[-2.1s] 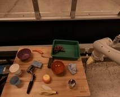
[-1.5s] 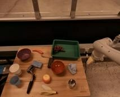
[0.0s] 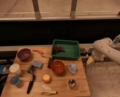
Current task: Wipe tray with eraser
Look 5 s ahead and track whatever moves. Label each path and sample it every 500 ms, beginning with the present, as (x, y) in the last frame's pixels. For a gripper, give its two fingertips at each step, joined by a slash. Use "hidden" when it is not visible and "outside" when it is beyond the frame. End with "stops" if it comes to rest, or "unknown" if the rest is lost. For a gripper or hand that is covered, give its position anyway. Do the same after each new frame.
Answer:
robot's right gripper: (87, 63)/(99, 60) (82, 62)/(93, 57) (70, 58)/(81, 52) (60, 63)/(69, 54) (60, 62)/(70, 54) (56, 62)/(67, 55) (42, 64)/(53, 56) (40, 66)/(51, 57) (37, 70)/(47, 61) (38, 69)/(48, 61) (41, 67)/(51, 60)

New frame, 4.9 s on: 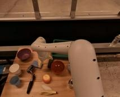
black eraser: (50, 63) (50, 63) (50, 64) (50, 63) (49, 62) (48, 62) (50, 56) (56, 50) (60, 49) (63, 48) (69, 47)
robot's right gripper: (40, 67)/(50, 60) (43, 67)/(53, 62) (45, 69)/(54, 64) (48, 68)/(51, 66) (48, 66)/(49, 66) (47, 64)/(48, 63) (49, 57)/(49, 57) (56, 49)/(56, 49) (61, 49)/(62, 49) (61, 49)/(62, 49) (69, 49)/(70, 49)

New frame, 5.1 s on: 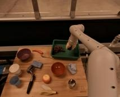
black eraser: (70, 47) (71, 49) (70, 50) (69, 51) (70, 52) (71, 52) (70, 51) (68, 53) (71, 53) (70, 51) (67, 52)
robot's right gripper: (69, 49)/(70, 49) (70, 51)/(71, 51) (69, 51)/(70, 51) (68, 52)/(69, 52) (69, 53)/(70, 53) (71, 53)/(71, 53) (69, 52)/(70, 52) (67, 54)/(68, 54) (70, 54)/(71, 54) (70, 52)/(70, 52) (67, 53)/(67, 52)

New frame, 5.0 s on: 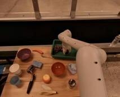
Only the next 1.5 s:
black eraser: (67, 52) (70, 51) (71, 50) (68, 50)
robot's right gripper: (67, 53)/(67, 52) (69, 54)/(69, 54) (71, 51)/(72, 50) (67, 50)/(68, 50)

